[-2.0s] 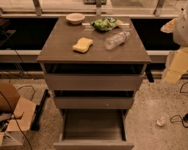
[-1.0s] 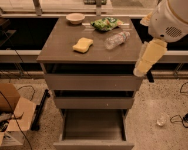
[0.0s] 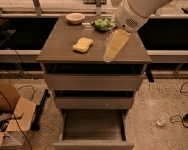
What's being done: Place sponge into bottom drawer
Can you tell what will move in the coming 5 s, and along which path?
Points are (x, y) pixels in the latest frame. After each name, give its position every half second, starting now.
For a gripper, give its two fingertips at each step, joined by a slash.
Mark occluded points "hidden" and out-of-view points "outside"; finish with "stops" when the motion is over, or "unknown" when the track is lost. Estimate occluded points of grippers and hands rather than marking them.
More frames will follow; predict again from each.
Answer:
yellow sponge: (83, 45) (83, 45) (83, 45) (83, 45) (83, 45) (83, 45) (83, 45) (83, 45) (82, 45) (81, 44) (79, 42)
robot gripper with yellow fingers: (107, 60)/(112, 18) (105, 60)/(111, 19) (97, 60)/(104, 22) (89, 57)/(98, 24) (83, 54)/(92, 26) (79, 52)/(87, 28) (76, 51)/(85, 30) (78, 53)/(85, 32) (80, 53)/(84, 38) (80, 52)/(83, 42) (80, 49)/(81, 41)

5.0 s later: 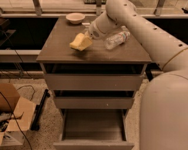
yellow sponge: (79, 42) (79, 46) (80, 61) (83, 81) (84, 98) (86, 101) (89, 104) (92, 107) (95, 110) (98, 113) (99, 114)
robot gripper with yellow fingers: (80, 49)/(81, 41) (81, 55)/(82, 44) (83, 70)/(83, 57) (85, 91)/(85, 77) (85, 108)/(85, 96) (87, 110)/(87, 98) (89, 112)/(90, 101) (92, 114)/(93, 105) (95, 117)/(96, 108) (98, 119)/(98, 111) (98, 120)/(99, 112)

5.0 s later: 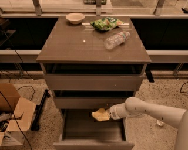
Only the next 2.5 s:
yellow sponge: (99, 114) (98, 117) (97, 120) (97, 124) (97, 127) (98, 127)
robot gripper with yellow fingers: (98, 120)/(99, 112) (96, 122)/(97, 115) (95, 126)/(96, 119) (95, 129)/(96, 122) (95, 131)/(96, 125) (93, 132)/(96, 124)

